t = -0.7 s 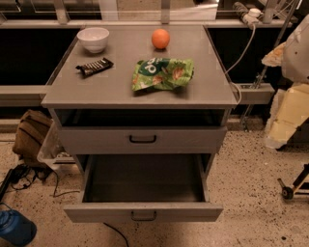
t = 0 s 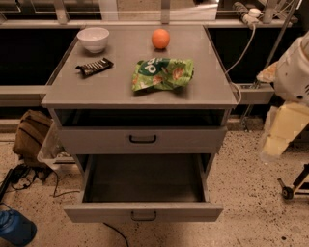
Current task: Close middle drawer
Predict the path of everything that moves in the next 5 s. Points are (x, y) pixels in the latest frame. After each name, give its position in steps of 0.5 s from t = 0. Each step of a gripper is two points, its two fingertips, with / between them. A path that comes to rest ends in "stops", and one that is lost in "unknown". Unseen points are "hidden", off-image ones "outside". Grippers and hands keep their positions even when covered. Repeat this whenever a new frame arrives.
robot gripper: (267, 159)/(257, 78) (259, 179)/(250, 99) (251, 198)/(243, 121) (243, 216)/(235, 142) (240, 220)/(231, 149) (226, 233)/(223, 166) (217, 237)/(220, 172) (212, 239)/(217, 180) (209, 245)/(208, 202) (204, 245)/(200, 213) (200, 245)/(195, 215)

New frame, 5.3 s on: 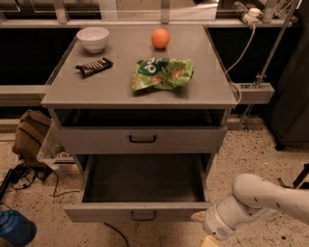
gray drawer with black handle: (144, 188) (144, 188) (144, 186) (144, 184) (144, 181) (144, 172) (144, 163) stops
robot gripper: (197, 245)/(191, 217) (191, 245)/(186, 214) (187, 245)/(182, 211) (183, 245)/(180, 207) (179, 245)/(177, 203) (172, 233)/(170, 191) (165, 219)/(163, 179) (167, 218)/(167, 178) (177, 219)/(182, 177) (202, 226)/(215, 179) (219, 220)/(237, 167)

